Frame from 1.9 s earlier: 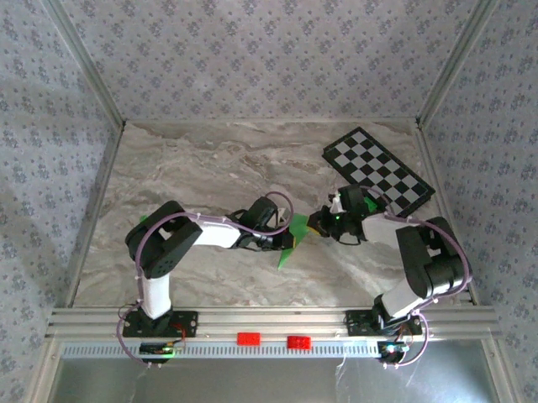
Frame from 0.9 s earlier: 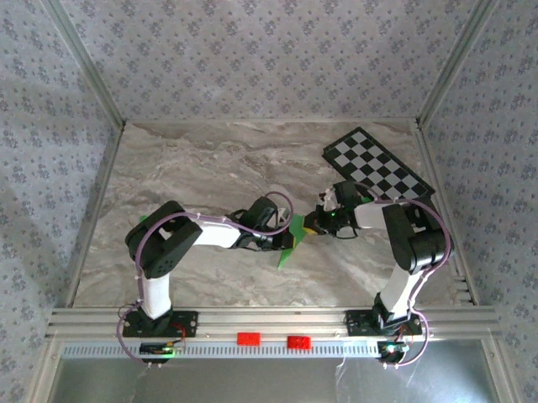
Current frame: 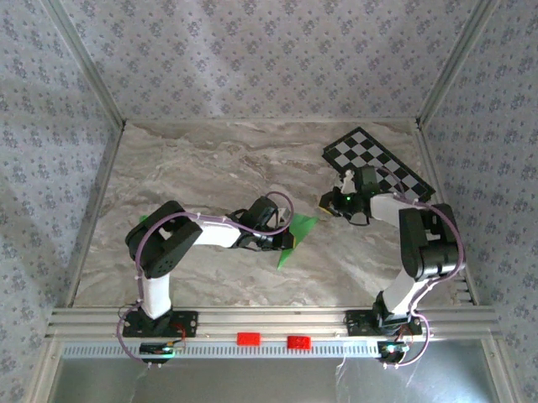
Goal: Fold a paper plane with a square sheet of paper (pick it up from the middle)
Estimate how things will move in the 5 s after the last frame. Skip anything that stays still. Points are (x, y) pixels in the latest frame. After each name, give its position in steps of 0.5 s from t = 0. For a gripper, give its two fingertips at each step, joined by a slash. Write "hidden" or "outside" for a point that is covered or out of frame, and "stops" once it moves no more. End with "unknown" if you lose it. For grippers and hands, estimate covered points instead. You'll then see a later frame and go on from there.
green folded paper: (295, 234) (293, 234) (293, 234) (293, 234) (293, 234) (294, 234) (295, 234) (296, 235) (292, 229) (285, 227) (283, 230)
robot's left gripper: (293, 246)/(293, 246) (293, 245)/(293, 245) (301, 241)/(301, 241) (289, 258)/(289, 258) (272, 272)/(272, 272) (278, 228)/(280, 227) (284, 232)/(288, 231) (290, 233)/(292, 232) (288, 230)/(288, 230) (281, 222)/(281, 222) (277, 224)/(278, 224)
robot's right gripper: (318, 206)/(319, 206) (302, 227)/(302, 227) (304, 226)/(304, 226) (304, 226)/(304, 226) (303, 226)/(303, 226) (310, 215)/(313, 218) (304, 232)/(308, 235) (304, 237)/(307, 239) (306, 232)/(310, 236) (292, 222)/(299, 228) (292, 231)/(293, 232)

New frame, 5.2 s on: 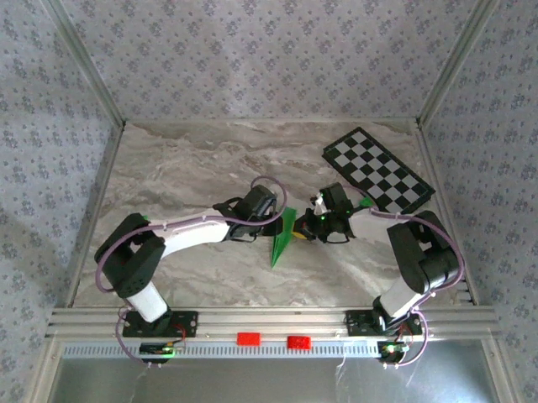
green folded paper: (282, 232) (282, 233) (282, 233) (282, 233) (282, 233) (282, 233) (283, 233) (276, 232) (268, 231) (260, 230) (259, 231)
robot's left gripper: (274, 225)/(279, 225) (276, 236)/(284, 237) (276, 235)/(285, 236) (275, 235)/(285, 236) (275, 237)/(285, 238) (277, 239)/(285, 240) (277, 241)/(283, 242) (279, 242)/(281, 243) (267, 236)/(269, 236) (256, 235)/(257, 235) (255, 236)/(258, 236)
robot's right gripper: (292, 232)/(292, 232) (293, 232)/(293, 232) (293, 232)/(293, 232) (293, 233)/(293, 233) (294, 233)/(294, 233) (294, 233)/(294, 233) (294, 233)/(294, 233) (294, 232)/(295, 233) (307, 217)/(313, 222) (307, 221)/(313, 227) (305, 223)/(311, 228)

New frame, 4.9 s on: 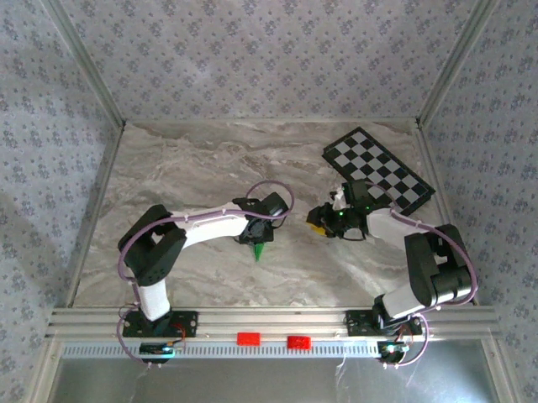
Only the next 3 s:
robot's left gripper: (256, 235)/(258, 235) (254, 239)/(257, 238) (252, 239)/(258, 239) (251, 240)/(261, 239) (248, 239)/(261, 238) (227, 214)/(250, 212) (136, 216)/(167, 207)
robot's right gripper: (306, 222)/(312, 228) (304, 224)/(310, 229) (303, 224)/(310, 230) (304, 225)/(311, 231) (312, 220)/(319, 225) (354, 192)/(380, 199) (368, 191)/(397, 195)

